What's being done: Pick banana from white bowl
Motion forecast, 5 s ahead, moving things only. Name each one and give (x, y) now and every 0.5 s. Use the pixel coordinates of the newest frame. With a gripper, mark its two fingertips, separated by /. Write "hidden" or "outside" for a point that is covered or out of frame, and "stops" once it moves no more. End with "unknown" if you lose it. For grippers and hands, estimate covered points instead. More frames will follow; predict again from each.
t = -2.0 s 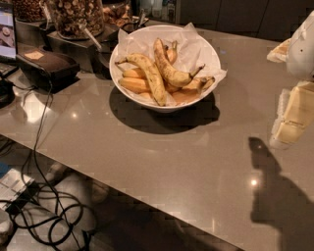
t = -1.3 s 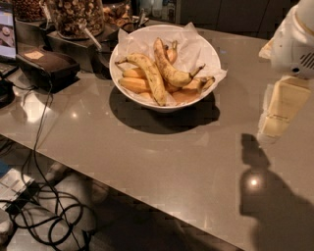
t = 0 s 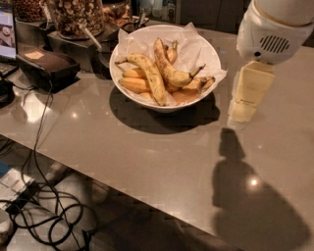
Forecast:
robot gripper: (236, 127)/(233, 113) (221, 121)/(219, 107) (221, 115)/(219, 100) (188, 87)/(188, 75) (178, 86)/(182, 74) (169, 88)/(178, 75) (166, 92)/(178, 76) (168, 91)/(181, 73) (168, 91)/(182, 71) stops

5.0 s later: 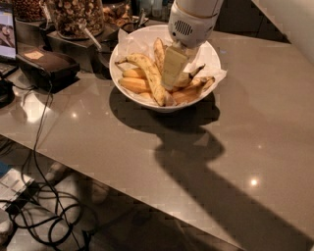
brown-spotted banana: (171, 70) (171, 70) (171, 70) (171, 70) (171, 68) (172, 65) (174, 60) (172, 61) (178, 61) (187, 62) (197, 63)
robot gripper: (167, 89)/(182, 69) (168, 90)/(182, 69) (167, 92)/(182, 71) (170, 90)/(180, 74) (174, 89)/(181, 75) (176, 86)/(184, 72) (179, 81)/(186, 68) (177, 82)/(184, 68) (183, 83)/(190, 69) (192, 85)/(199, 70) (202, 86)/(209, 72)

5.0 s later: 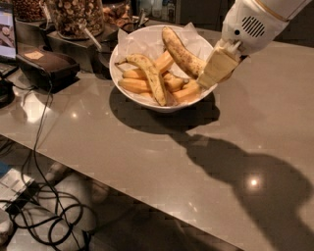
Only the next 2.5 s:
brown-spotted banana: (197, 63) (205, 82) (214, 101) (177, 94) (156, 89) (149, 87)
robot gripper: (202, 86)/(209, 72) (211, 105)/(217, 90) (221, 124)/(226, 108) (191, 117)/(197, 101) (174, 113)/(180, 97) (167, 110)/(173, 95)

